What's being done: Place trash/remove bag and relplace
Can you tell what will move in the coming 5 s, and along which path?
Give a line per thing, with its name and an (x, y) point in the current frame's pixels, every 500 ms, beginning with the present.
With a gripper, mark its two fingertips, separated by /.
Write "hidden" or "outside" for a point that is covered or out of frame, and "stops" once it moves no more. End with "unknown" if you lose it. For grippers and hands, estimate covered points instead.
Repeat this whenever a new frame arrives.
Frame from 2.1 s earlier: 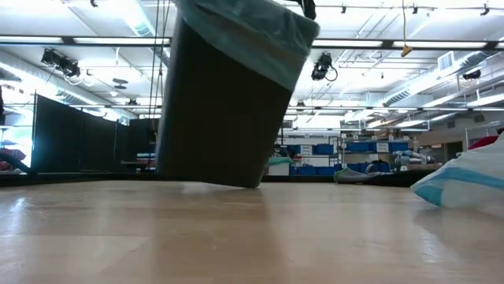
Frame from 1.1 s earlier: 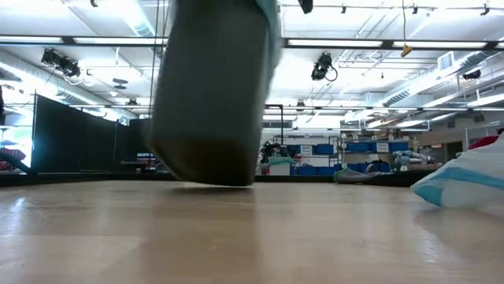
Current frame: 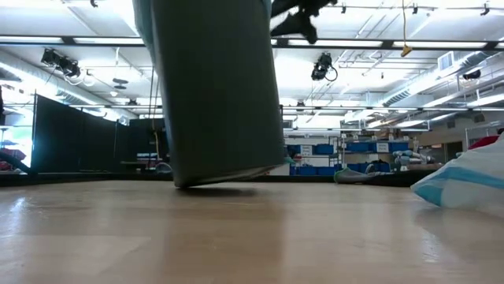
dark trash bin: (215, 85) (207, 85) (172, 91) (172, 93) (160, 94) (156, 94) (160, 93) (167, 93) (174, 93) (182, 94) (173, 94)
translucent blue trash bag: (201, 12) (202, 8) (201, 17) (198, 22) (172, 29) (163, 29) (169, 26) (177, 22) (186, 19) (199, 21) (185, 23)
robot's left gripper: outside outside outside outside (167, 7)/(167, 7) (160, 34)/(160, 34) (164, 32)/(164, 32) (164, 32)/(164, 32) (180, 11)/(180, 11) outside (169, 1)/(169, 1)
robot's right gripper: (261, 8)/(267, 23) outside outside/(276, 12) (268, 26)/(271, 36) (258, 26)/(260, 35) (247, 26)/(248, 41) (235, 34)/(236, 48) (235, 44)/(235, 44) (246, 28)/(246, 28) outside (248, 29)/(251, 41)

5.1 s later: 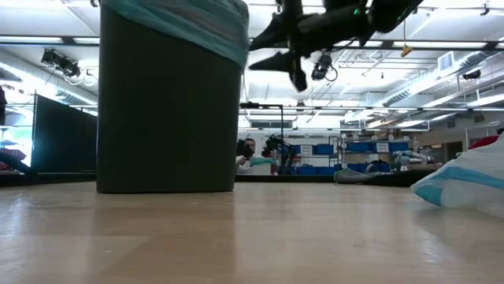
dark trash bin: (170, 94) (159, 93) (154, 93) (157, 93) stops
translucent blue trash bag: (181, 24) (174, 21) (177, 20) (195, 21) (216, 20) (240, 14) (243, 19) (246, 17) (246, 20) (248, 23) (258, 27)
robot's left gripper: (168, 3)/(168, 3) (163, 7)/(163, 7) (165, 4)/(165, 4) outside outside outside outside outside outside outside outside
robot's right gripper: (245, 37)/(248, 53) (231, 45)/(231, 47) (261, 1)/(261, 1) outside outside (256, 2)/(257, 3) (275, 10)/(278, 22) (264, 5)/(267, 16) (258, 18)/(260, 28) (247, 31)/(248, 37) (287, 47)/(289, 50)

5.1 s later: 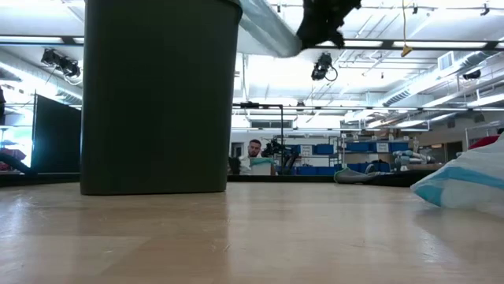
translucent blue trash bag: (260, 28) (259, 30) (259, 32) (258, 33) (258, 34) (258, 34) (258, 35) (257, 37) (254, 43) (262, 26) (265, 8)
robot's right gripper: (290, 39)/(292, 42) outside/(304, 2) (289, 30)/(293, 39) (287, 41)/(289, 49) (289, 45)/(291, 52) (283, 54)/(286, 60) (284, 54)/(285, 58) (291, 50)/(292, 50) outside (296, 1)/(296, 1) outside

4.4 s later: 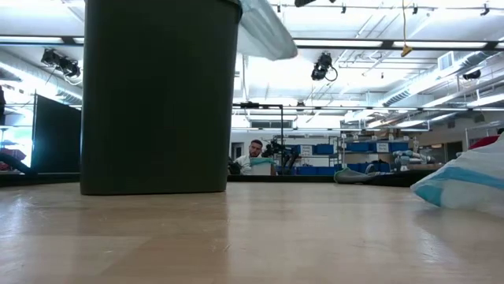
translucent blue trash bag: (261, 30) (265, 11) (268, 10) (268, 15) (267, 18) (263, 16) (255, 10) (247, 4) hidden hidden hidden
robot's right gripper: outside (297, 9)/(297, 9) outside (303, 1)/outside (302, 22)/(295, 19) (300, 27)/(296, 26) (298, 36)/(297, 36) outside outside outside outside

